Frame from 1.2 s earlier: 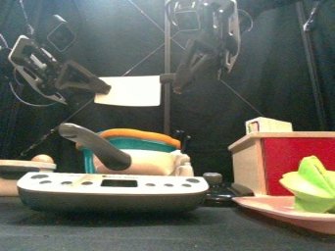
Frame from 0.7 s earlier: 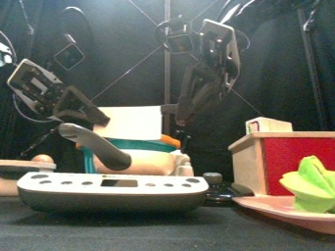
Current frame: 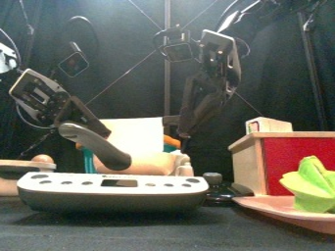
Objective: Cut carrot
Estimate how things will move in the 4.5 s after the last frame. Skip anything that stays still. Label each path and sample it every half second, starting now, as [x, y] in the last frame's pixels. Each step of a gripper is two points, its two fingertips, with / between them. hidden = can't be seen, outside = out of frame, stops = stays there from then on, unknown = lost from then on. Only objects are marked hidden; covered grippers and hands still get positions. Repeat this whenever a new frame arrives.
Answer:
toy cleaver with white blade: [136, 134] [136, 134] [136, 137] [136, 141] [139, 142] [143, 140] [146, 139] [148, 143] [148, 145] [148, 147]
robot's left gripper: [111, 134]/[108, 131] [112, 134]/[109, 131] [112, 136]/[108, 133] [111, 142]/[108, 139] [115, 141]/[111, 139] [119, 137]/[116, 134] [121, 135]/[117, 133] [123, 142]/[120, 140] [121, 147]/[118, 145] [120, 150]/[117, 148]
robot's right gripper: [182, 122]/[184, 127] [180, 121]/[182, 126] [181, 127]/[183, 131] [181, 133]/[183, 137] [184, 136]/[186, 140] [187, 137]/[189, 140] [187, 128]/[189, 131] [188, 130]/[190, 133] [189, 139]/[191, 142] [189, 140]/[191, 143]

